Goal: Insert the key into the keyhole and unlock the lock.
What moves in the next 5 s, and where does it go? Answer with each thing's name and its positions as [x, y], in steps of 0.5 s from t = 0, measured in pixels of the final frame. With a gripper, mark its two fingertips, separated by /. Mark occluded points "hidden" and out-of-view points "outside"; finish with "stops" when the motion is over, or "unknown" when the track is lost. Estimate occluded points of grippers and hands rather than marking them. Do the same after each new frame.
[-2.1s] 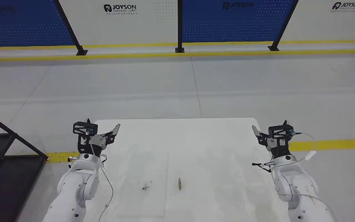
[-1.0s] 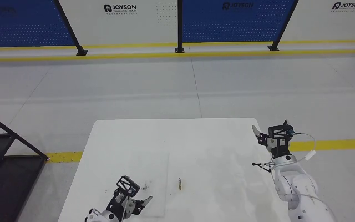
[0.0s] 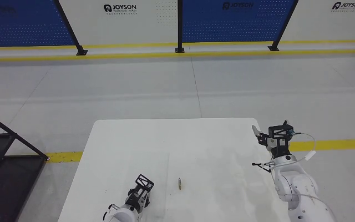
robot's left gripper: [140, 184]/[151, 193] [142, 184]/[149, 189] [143, 184]/[148, 187] [143, 180]/[152, 187] [145, 181]/[149, 183] [147, 182]/[147, 182] [146, 179]/[146, 179] [152, 168]/[152, 169] [144, 171]/[145, 171] [142, 168]/[142, 168] [143, 167]/[143, 167]
robot's right gripper: [251, 126]/[287, 122] [251, 126]/[287, 122] [251, 126]/[287, 122] [251, 126]/[287, 122] [251, 126]/[287, 122] [251, 126]/[287, 122] [251, 126]/[287, 122] [251, 126]/[287, 122] [217, 162]/[245, 143] [178, 205]/[197, 175] [176, 203]/[195, 175]

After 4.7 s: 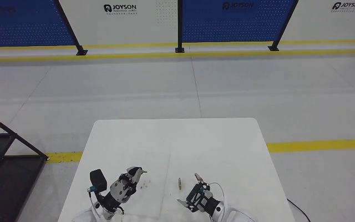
small silver key: [143, 171] [144, 171] [143, 171] [143, 171] [146, 171] [149, 170] [151, 170] [154, 169] [161, 169] [166, 169] [166, 167]
brass padlock: [180, 184] [180, 184] hidden hidden [184, 171] [183, 175] [182, 178] [185, 166] [183, 166] stops
robot's left gripper: [142, 168]/[142, 168] [143, 168]/[144, 168] [143, 168]/[143, 169] [143, 168]/[143, 169] [144, 167]/[144, 168] [147, 167]/[147, 167] [148, 166]/[148, 166] [147, 165]/[147, 166] [156, 164]/[156, 165] [160, 164]/[160, 165] [161, 163]/[161, 163]
robot's right gripper: [176, 201]/[197, 173] [170, 204]/[191, 178] [169, 194]/[191, 175] [176, 182]/[179, 180] [179, 171]/[180, 171] [178, 173]/[178, 173] [178, 175]/[178, 175] [181, 161]/[181, 161] [179, 162]/[179, 161] stops

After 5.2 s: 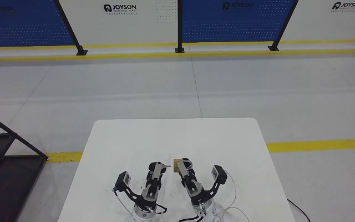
small silver key: [165, 167] [166, 166] [168, 165] [169, 165] [169, 166] [174, 167] [174, 169] [172, 170] stops
robot's left gripper: [160, 162]/[160, 163] [160, 162]/[160, 162] [161, 161]/[161, 161] [164, 161]/[164, 161] [164, 157]/[164, 166] [163, 162]/[163, 171] [165, 166]/[165, 174] [166, 169]/[166, 173] [165, 171]/[165, 171] [165, 170]/[165, 173] [167, 172]/[167, 172]

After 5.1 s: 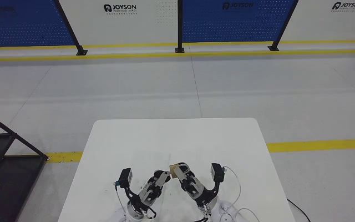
robot's left gripper: [167, 172]/[167, 173] [168, 173]/[168, 173] [168, 174]/[168, 175] [169, 178]/[169, 178] [170, 174]/[172, 180] [166, 172]/[167, 182] [169, 174]/[170, 181] [171, 175]/[172, 180] [172, 178]/[172, 178] [169, 176]/[169, 176] [168, 177]/[168, 177]
robot's right gripper: [173, 166]/[173, 166] [173, 167]/[173, 166] [173, 166]/[173, 165] [172, 165]/[172, 165] [174, 165]/[174, 164] [176, 164]/[176, 164] [174, 164]/[174, 164] [173, 165]/[173, 165] [172, 165]/[172, 165] [170, 173]/[173, 163] [174, 170]/[175, 166]

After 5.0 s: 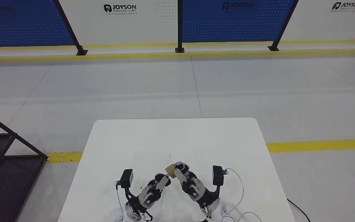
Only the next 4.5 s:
small silver key: [168, 174] [168, 174] [168, 174] [168, 174] [169, 174] [169, 174] [166, 177] [156, 183] [149, 189] [153, 187]
brass padlock: [174, 169] [173, 169] [173, 169] [174, 169] [174, 169] [175, 169] [171, 171] [160, 176] [150, 181] [153, 180]
robot's left gripper: [168, 177]/[168, 177] [167, 176]/[167, 176] [168, 176]/[168, 177] [168, 176]/[168, 176] [168, 175]/[168, 176] [169, 175]/[169, 175] [170, 176]/[170, 177] [142, 164]/[163, 188] [86, 164]/[118, 184] [92, 163]/[124, 183]
robot's right gripper: [174, 170]/[175, 166] [174, 168]/[174, 168] [173, 169]/[173, 168] [173, 169]/[173, 168] [173, 168]/[173, 168] [172, 169]/[173, 168] [173, 168]/[173, 168] [173, 164]/[173, 164] [147, 182]/[147, 182] [141, 193]/[160, 177]

